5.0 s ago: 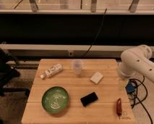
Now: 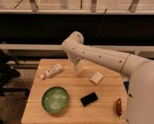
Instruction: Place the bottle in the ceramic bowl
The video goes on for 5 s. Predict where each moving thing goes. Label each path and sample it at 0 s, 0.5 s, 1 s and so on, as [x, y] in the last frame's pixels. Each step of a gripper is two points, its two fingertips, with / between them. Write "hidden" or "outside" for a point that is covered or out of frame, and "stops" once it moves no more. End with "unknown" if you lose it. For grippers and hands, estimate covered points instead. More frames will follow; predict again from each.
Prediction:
robot's right gripper: [80, 72]/[70, 60] [78, 72]/[68, 61] [74, 73]/[64, 63] [72, 74]/[62, 64] [72, 74]/[61, 65] [70, 75]/[60, 66] [70, 75]/[60, 67] [69, 75]/[59, 67] [69, 74]/[59, 67] [69, 74]/[58, 67] [68, 74]/[57, 67]

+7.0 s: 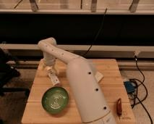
clear plastic bottle with white label: [54, 77] [54, 77] [53, 77] [53, 77] [52, 76] [51, 71] [49, 67] [52, 70] [54, 76] [56, 85] [57, 91]
robot's right gripper: [58, 75]/[44, 73] [59, 78]/[45, 77] [60, 80]/[45, 79] [57, 80]/[49, 80] [53, 77]/[52, 78] [51, 73]/[51, 73] [51, 69]/[50, 69] [54, 69]/[53, 69] [55, 77]/[54, 77] [57, 84]/[55, 84] [58, 91]/[57, 91]

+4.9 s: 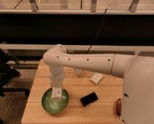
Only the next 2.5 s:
clear plastic bottle with white label: [57, 90] [57, 96] [56, 98] [56, 101] stops
robot's right gripper: [58, 90]/[57, 90] [58, 94]/[56, 94] [56, 98]/[55, 98] [57, 100]/[55, 100] [62, 100]/[50, 99] [65, 99]/[47, 98]

